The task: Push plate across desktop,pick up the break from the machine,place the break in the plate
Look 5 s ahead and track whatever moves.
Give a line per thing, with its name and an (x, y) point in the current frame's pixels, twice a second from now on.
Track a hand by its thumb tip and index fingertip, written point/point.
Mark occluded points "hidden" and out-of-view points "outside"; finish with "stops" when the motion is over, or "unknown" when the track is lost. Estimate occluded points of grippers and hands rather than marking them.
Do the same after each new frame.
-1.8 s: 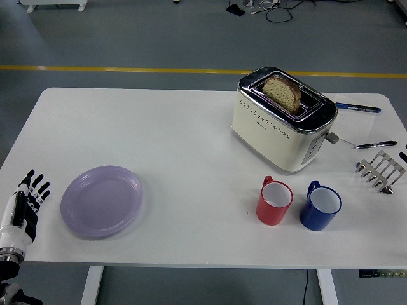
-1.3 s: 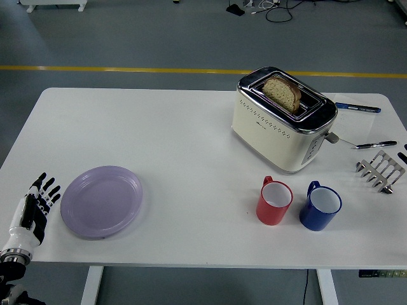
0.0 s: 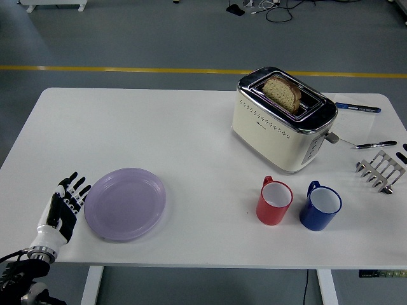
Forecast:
purple plate: (125, 204) (141, 207) (157, 211) (170, 214) (181, 218) (189, 221) stops
left robot hand: (68, 179)/(76, 173) (82, 180)/(92, 174) (94, 182)/(107, 175) (104, 181)/(120, 174) (115, 183)/(132, 176) (126, 182)/(144, 176) (127, 177)/(145, 170) (119, 168)/(136, 161) (54, 163)/(71, 153) (19, 158)/(37, 147) (16, 158)/(35, 147)
right robot hand: outside outside outside outside outside outside outside outside (406, 105)/(397, 78) (333, 78)/(337, 56) (294, 81)/(299, 60)

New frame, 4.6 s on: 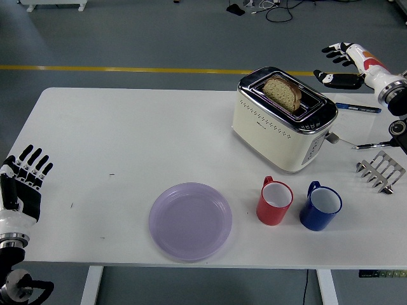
slice of bread: (280, 102) (280, 102) (280, 102) (280, 102) (282, 99) (296, 69) (271, 60) (212, 149) (179, 212) (176, 214) (188, 217)
left robot hand: (13, 158)/(32, 146) (17, 158)/(35, 147) (21, 159)/(39, 148) (27, 159)/(45, 149) (29, 158)/(47, 148) (24, 157)/(42, 146) (21, 158)/(40, 148) (24, 161)/(42, 151) (27, 162)/(46, 153) (31, 164)/(49, 154) (31, 163)/(49, 154)
right robot hand: (315, 72)/(322, 50) (289, 83)/(293, 62) (270, 93)/(272, 73) (273, 96)/(279, 77) (277, 87)/(282, 75) (294, 49)/(297, 39) (270, 34)/(271, 23) (208, 121)/(208, 111) (175, 184)/(175, 174) (176, 187)/(176, 177) (187, 191)/(187, 182)

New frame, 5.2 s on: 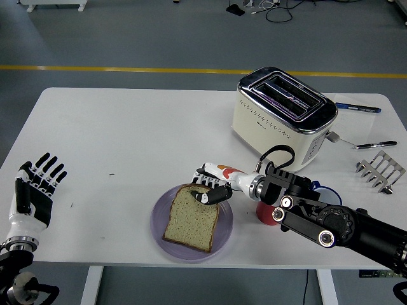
slice of bread: (192, 218) (202, 207) stops
left robot hand: (31, 163)/(49, 154) (30, 163)/(48, 153) (29, 163)/(48, 152) (29, 163)/(47, 152) (24, 161)/(42, 152) (18, 158)/(36, 148) (17, 157)/(36, 147) (14, 152)/(34, 141) (10, 146)/(31, 136) (16, 144)/(37, 134) (11, 139)/(33, 129)
right robot hand: (191, 193)/(192, 184) (202, 182)/(194, 165) (198, 169)/(195, 137) (201, 86)/(195, 55) (380, 30)/(371, 14) (406, 124)/(406, 114) (406, 141)/(406, 129) (406, 140)/(406, 127) (406, 138)/(406, 125) (406, 133)/(406, 120) (406, 132)/(406, 119)

